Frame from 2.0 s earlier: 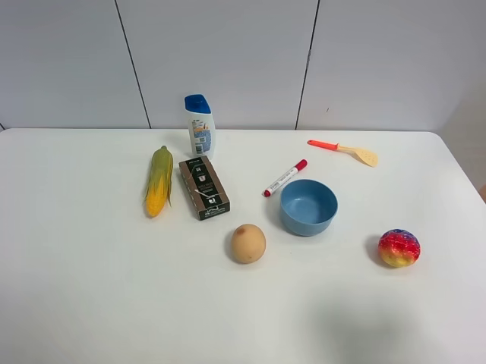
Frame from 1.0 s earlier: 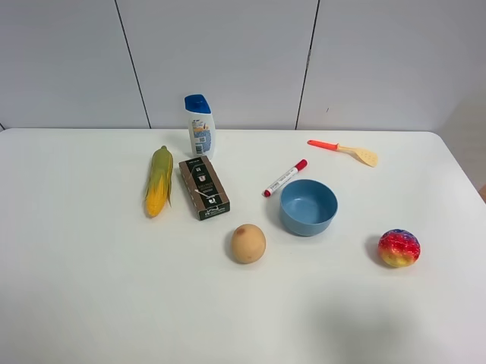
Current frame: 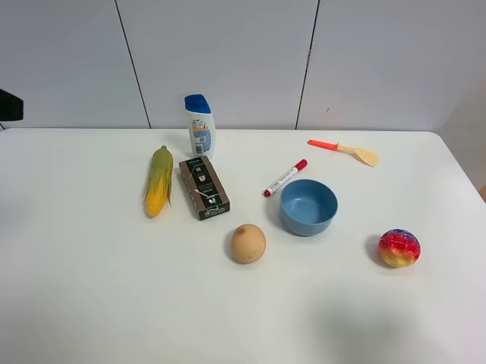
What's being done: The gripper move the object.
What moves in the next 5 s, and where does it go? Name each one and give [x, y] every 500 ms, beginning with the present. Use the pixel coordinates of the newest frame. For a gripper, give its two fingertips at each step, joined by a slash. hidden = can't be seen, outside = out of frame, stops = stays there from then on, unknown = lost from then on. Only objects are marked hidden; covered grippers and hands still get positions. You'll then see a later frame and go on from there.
round tan fruit: [248, 243] [248, 243] [248, 243] [248, 243] [248, 243] [248, 243] [248, 243] [248, 243] [248, 243] [242, 227] [226, 188]
black robot gripper: outside outside [287, 156]/[270, 136] [284, 183]/[266, 162] [279, 229]/[259, 204] [256, 243]/[239, 219] [258, 243]/[235, 221] [259, 249]/[235, 225] [260, 256]/[235, 231] [252, 243]/[228, 218] [235, 203]/[214, 181]

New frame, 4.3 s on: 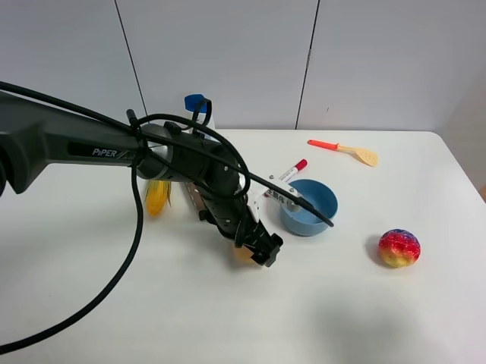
round tan fruit: [248, 243] [233, 205] [218, 167] [203, 129] [164, 137] [124, 148] [103, 163] [110, 180] [104, 178] stops
black robot gripper: [260, 260]/[235, 234] [242, 220]/[220, 197] [225, 181]/[206, 161] [208, 141]/[192, 124] [168, 146]/[154, 133] [127, 152]/[116, 143] [106, 164]/[96, 157] [118, 181]/[98, 176] [122, 162]/[74, 161] [72, 60]/[30, 51] outside

